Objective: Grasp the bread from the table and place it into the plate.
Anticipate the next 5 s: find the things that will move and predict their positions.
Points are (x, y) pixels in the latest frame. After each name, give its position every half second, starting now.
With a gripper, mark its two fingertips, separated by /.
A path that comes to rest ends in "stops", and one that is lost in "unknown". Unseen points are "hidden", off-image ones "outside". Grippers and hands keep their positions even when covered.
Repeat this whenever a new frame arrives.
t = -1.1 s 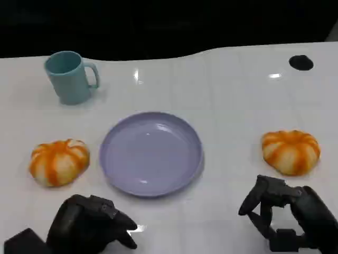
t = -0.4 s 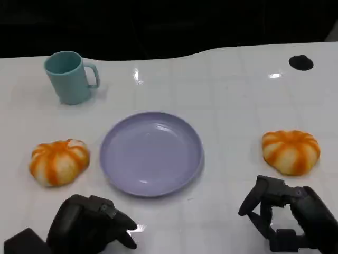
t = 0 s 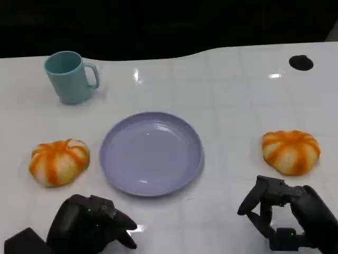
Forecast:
orange-striped ring bread: (291, 152) (291, 152) (291, 152) (291, 152) (291, 152) (291, 152) (290, 153) (283, 149) (269, 141) (247, 135) (206, 137)
right gripper: (247, 213)/(239, 213) (247, 199)/(232, 185) (262, 188)/(248, 149) (277, 191)/(260, 138) (283, 189)/(267, 135) (286, 182)/(272, 135) (284, 177)/(271, 140) (276, 171)/(264, 142) (263, 166)/(251, 140) (243, 163)/(230, 138) (205, 163)/(191, 141)

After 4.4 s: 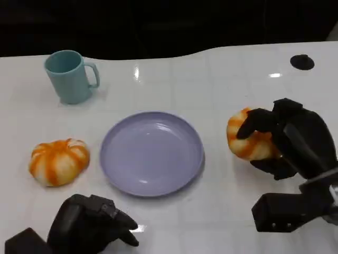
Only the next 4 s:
orange-striped ring bread: (255, 134) (214, 136) (173, 138) (161, 139) (163, 143) (167, 146) (169, 149) stops
right gripper: (251, 162)/(238, 137) (213, 163)/(199, 140) (175, 163)/(159, 143) (169, 161)/(144, 135) (186, 167)/(163, 141) (208, 174)/(188, 153) (233, 190)/(219, 186) (253, 216)/(243, 218) (253, 217)/(244, 221)

